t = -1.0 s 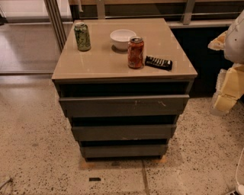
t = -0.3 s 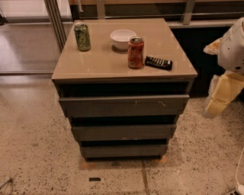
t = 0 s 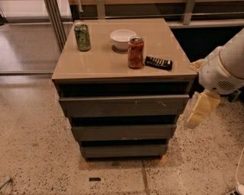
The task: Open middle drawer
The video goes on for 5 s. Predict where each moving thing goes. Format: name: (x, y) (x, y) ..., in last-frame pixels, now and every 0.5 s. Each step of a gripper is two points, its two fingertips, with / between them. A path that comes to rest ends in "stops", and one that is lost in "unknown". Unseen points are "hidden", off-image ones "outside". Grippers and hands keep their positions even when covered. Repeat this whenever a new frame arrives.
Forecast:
robot gripper: (190, 66)/(188, 126) (169, 82)/(167, 133) (161, 92)/(159, 138) (156, 97)/(156, 143) (151, 105)/(151, 149) (147, 112)/(147, 153) (146, 116)/(146, 155) (146, 119)/(147, 157) (145, 121)/(148, 159) (146, 121)/(148, 158) (148, 120)/(149, 156)

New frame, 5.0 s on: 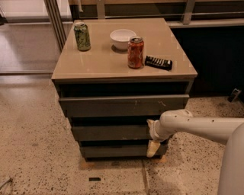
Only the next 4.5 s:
dark gray drawer: (124, 132) (124, 132) (124, 132) (124, 132) (124, 132) (124, 132) (124, 132) (124, 135) (124, 139) (124, 141)
robot gripper: (148, 120)/(149, 156) (147, 119)/(147, 154) (146, 117)/(146, 151) (146, 118)/(145, 150) (146, 119)/(145, 151) (146, 120)/(145, 151) (146, 121)/(145, 152) (149, 124)/(148, 155) (151, 128)/(151, 160) (151, 131)/(153, 163)

